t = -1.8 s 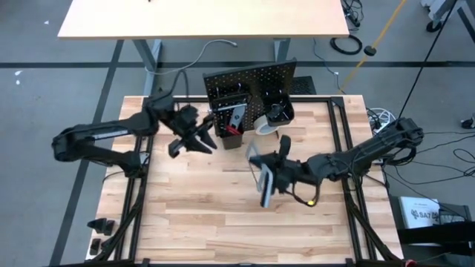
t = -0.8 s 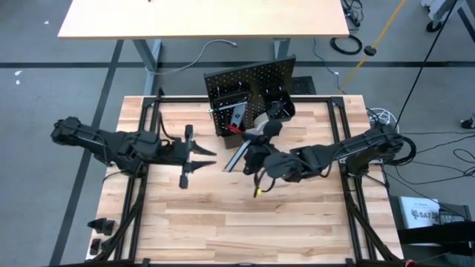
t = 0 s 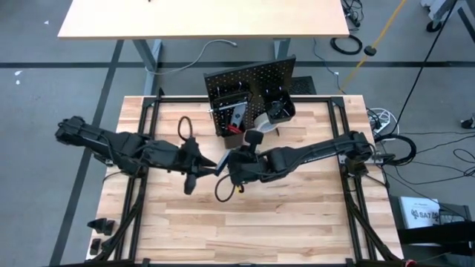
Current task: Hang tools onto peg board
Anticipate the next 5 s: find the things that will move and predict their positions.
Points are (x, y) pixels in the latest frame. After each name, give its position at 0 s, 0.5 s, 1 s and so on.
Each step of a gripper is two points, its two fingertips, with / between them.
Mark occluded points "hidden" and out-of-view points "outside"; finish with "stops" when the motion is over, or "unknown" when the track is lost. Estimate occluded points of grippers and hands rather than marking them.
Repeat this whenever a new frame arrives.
grey hacksaw: (231, 159) (234, 162) (234, 160) (234, 161) (234, 162) (235, 163) (236, 159) (228, 137) (224, 115) (229, 105) (229, 99)
robot's left gripper: (217, 165)/(217, 170) (221, 167)/(222, 171) (222, 163)/(224, 169) (226, 168)/(229, 175) (227, 168)/(229, 173) (226, 168)/(227, 171) (220, 162)/(221, 165) (204, 133)/(205, 136) (202, 121)/(203, 124) (207, 115)/(207, 118) (206, 109)/(207, 112)
robot's right gripper: (236, 149)/(236, 148) (241, 152)/(241, 151) (242, 152)/(243, 151) (239, 154)/(239, 153) (241, 158)/(242, 157) (242, 162)/(242, 159) (255, 176)/(255, 165) (274, 168)/(277, 156) (280, 164)/(283, 153) stops

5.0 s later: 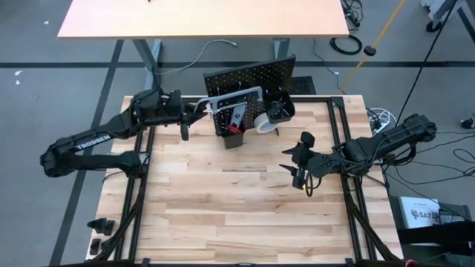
grey hacksaw: (229, 99) (230, 102) (229, 103) (229, 103) (228, 104) (223, 109) (218, 115) (214, 119) stops
robot's left gripper: (206, 109)/(207, 112) (209, 110)/(210, 113) (209, 112)/(210, 115) (207, 108)/(210, 114) (207, 106)/(209, 113) (208, 108)/(210, 116) (208, 113)/(209, 113) (200, 111)/(201, 115) (193, 127)/(195, 134) (195, 131)/(197, 138) (202, 133)/(203, 140)

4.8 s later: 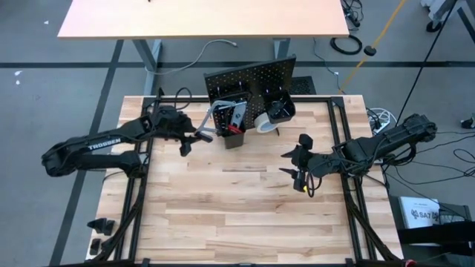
grey hacksaw: (214, 119) (212, 117) (211, 116) (206, 105) (218, 98) (229, 101) stops
robot's left gripper: (199, 132)/(201, 139) (202, 134)/(203, 139) (200, 132)/(201, 135) (192, 122)/(192, 125) (191, 115)/(191, 118) (205, 116)/(205, 119) stops
robot's right gripper: (279, 168)/(281, 157) (279, 169)/(281, 157) (279, 169)/(281, 157) (279, 168)/(281, 157) (278, 168)/(279, 157) (278, 169)/(279, 157) (278, 169)/(279, 157) (278, 169)/(279, 157) (278, 169)/(279, 157) (275, 166)/(276, 154) (257, 117)/(265, 106)

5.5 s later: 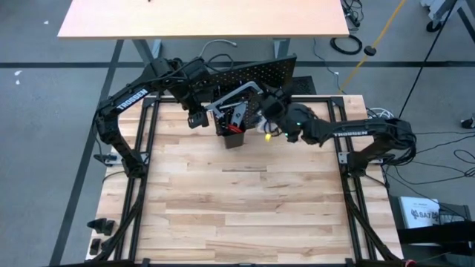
robot's right gripper: (252, 91)/(262, 83) (251, 89)/(256, 84) (254, 87)/(255, 86) (257, 86)/(259, 85) (259, 87)/(261, 86) (259, 88)/(261, 87) (254, 92)/(263, 87) (263, 96)/(275, 87) (275, 98)/(288, 88) stops

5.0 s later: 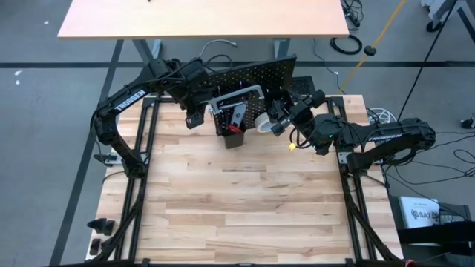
robot's right gripper: (274, 100)/(287, 90) (274, 100)/(287, 91) (274, 101)/(287, 91) (274, 101)/(287, 91) (274, 101)/(286, 92) (274, 101)/(286, 92) (263, 112)/(272, 100) (254, 103)/(261, 93) (257, 97)/(262, 90) stops

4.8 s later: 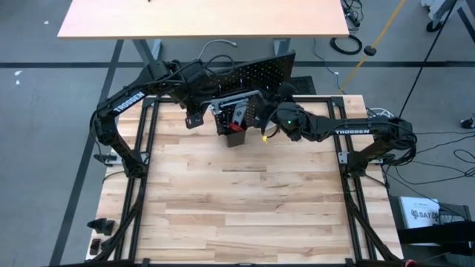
grey hacksaw: (231, 101) (231, 101) (231, 100) (230, 100) (228, 101) (221, 108) stops
robot's left gripper: (200, 107)/(201, 114) (200, 106)/(201, 113) (200, 107)/(201, 114) (196, 106)/(198, 114) (192, 103)/(194, 111) (190, 116)/(191, 123) (186, 114)/(188, 121) (190, 128)/(191, 134) (198, 141)/(200, 146) (200, 141)/(203, 146) (201, 138)/(203, 143)
robot's right gripper: (257, 95)/(260, 91) (257, 94)/(260, 90) (257, 94)/(260, 90) (257, 94)/(260, 90) (257, 94)/(261, 90) (258, 93)/(262, 89) (258, 93)/(261, 89) (262, 106)/(265, 101) (269, 148)/(271, 142) (273, 161)/(275, 155) (271, 164)/(273, 158)

